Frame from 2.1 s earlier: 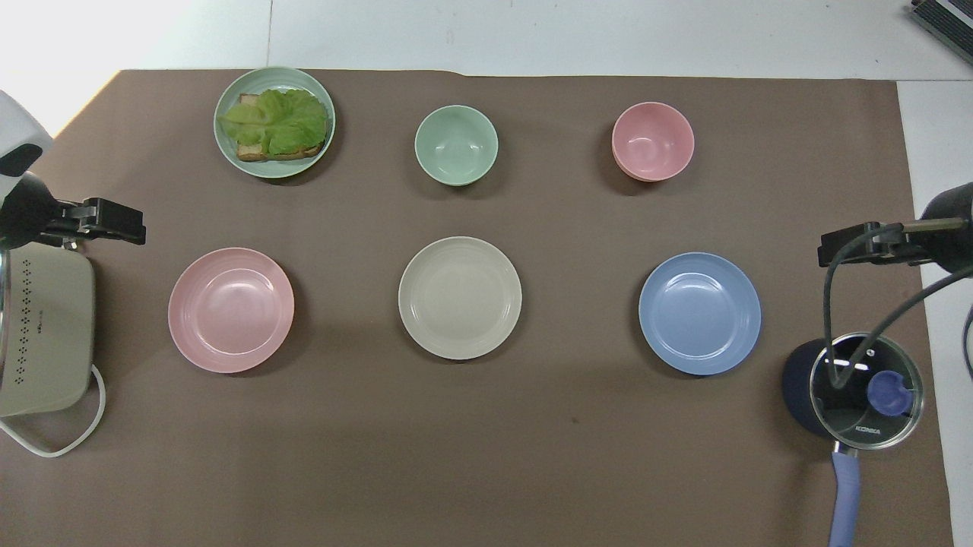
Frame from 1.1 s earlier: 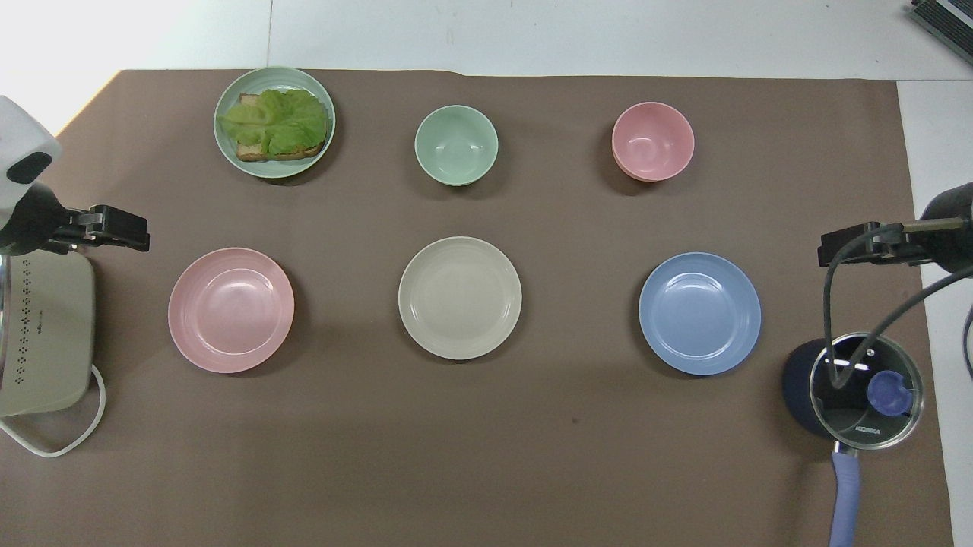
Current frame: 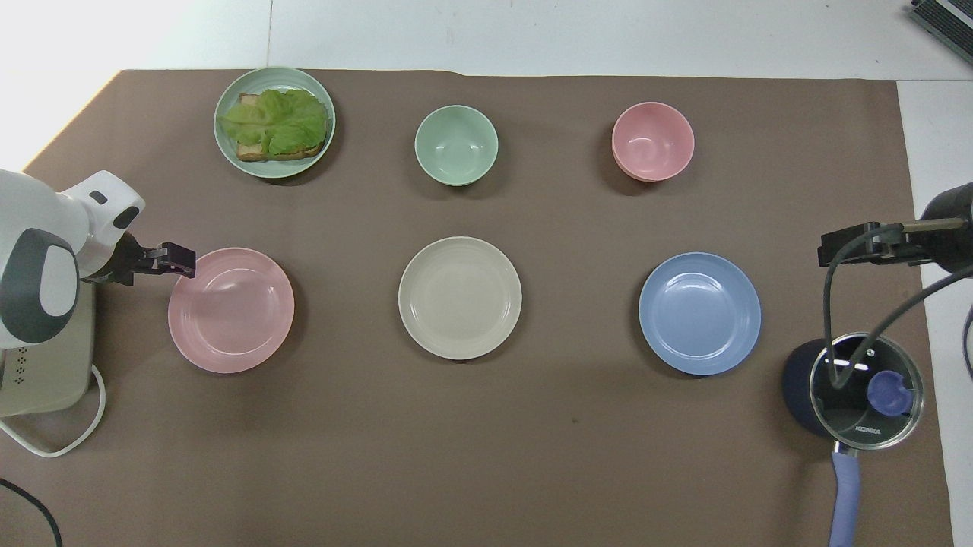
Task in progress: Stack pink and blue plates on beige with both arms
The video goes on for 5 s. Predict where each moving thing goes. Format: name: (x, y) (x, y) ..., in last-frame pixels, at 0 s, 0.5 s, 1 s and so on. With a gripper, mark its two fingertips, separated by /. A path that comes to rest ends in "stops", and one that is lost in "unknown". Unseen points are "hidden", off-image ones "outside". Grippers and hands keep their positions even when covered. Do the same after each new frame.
pink plate: (231, 310) (231, 310) (231, 310) (232, 314) (254, 313) (297, 299) (368, 289) (431, 290) (454, 293) stops
robot's left gripper: (190, 269)/(134, 276) (193, 299)/(138, 309) (188, 322)/(153, 329) (188, 330)/(164, 335) (170, 331)/(167, 332) (200, 309)/(198, 310) (326, 301)/(323, 302) (389, 307)/(387, 307) (400, 292)/(365, 303) (278, 235)/(221, 238) (191, 212)/(123, 213)
robot's right gripper: (910, 254)/(826, 256) (910, 254)/(826, 256) (910, 254)/(826, 256) (910, 254)/(826, 256) (910, 254)/(826, 256) (910, 254)/(826, 256) (911, 255)/(827, 256) (928, 256)/(844, 254) (929, 247)/(845, 245) (864, 256)/(792, 254) (804, 267)/(744, 266)

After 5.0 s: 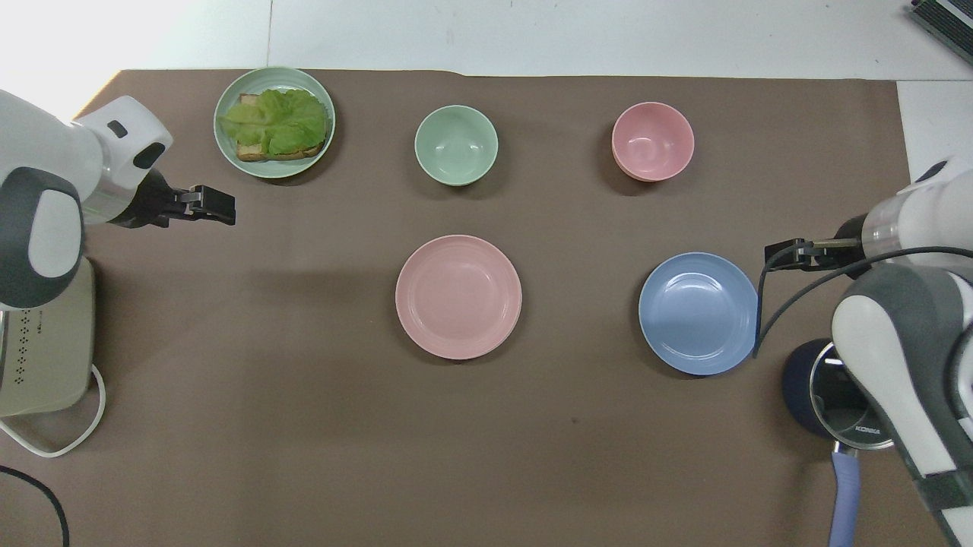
blue plate: (699, 313) (699, 313) (699, 313) (699, 313) (688, 293) (643, 271) (575, 268) (533, 272) (477, 287) (459, 295) (456, 299)
robot's left gripper: (193, 211)/(126, 213) (170, 215)/(97, 215) (163, 215)/(90, 216) stops
robot's right gripper: (806, 267)/(746, 266) (786, 265)/(730, 266) (773, 286)/(727, 288) (759, 299)/(743, 299) (747, 283)/(745, 283) (721, 261)/(719, 261) (638, 267)/(636, 267) (591, 272)/(589, 272) (549, 283)/(547, 284) (527, 291)/(525, 291) (524, 292)/(522, 292)

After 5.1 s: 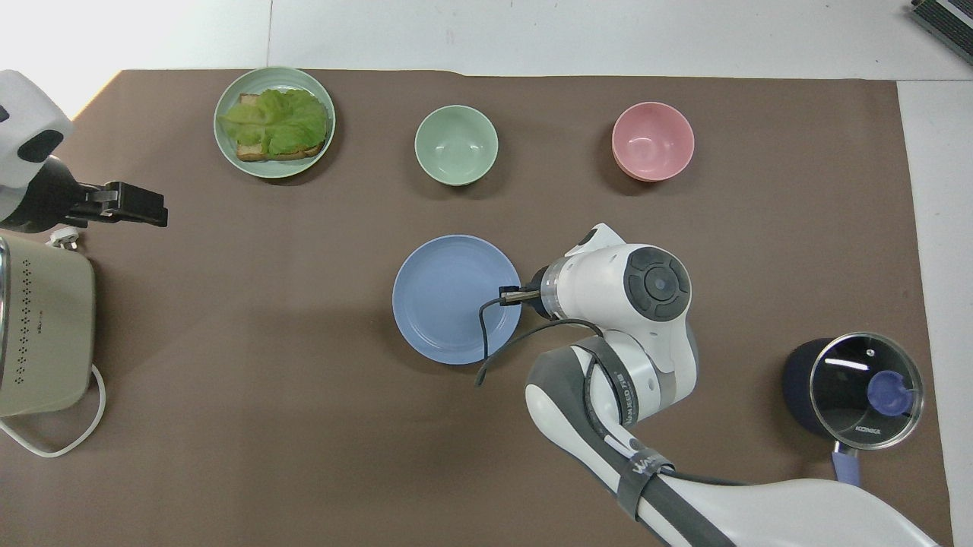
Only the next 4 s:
robot's right gripper: (524, 293)/(522, 293) (532, 295)/(511, 297) (553, 283)/(502, 289) (615, 258)/(559, 264) (755, 242)/(690, 241) (875, 232)/(800, 227) (925, 234)/(842, 228) (922, 244)/(836, 240) (925, 242)/(839, 238)

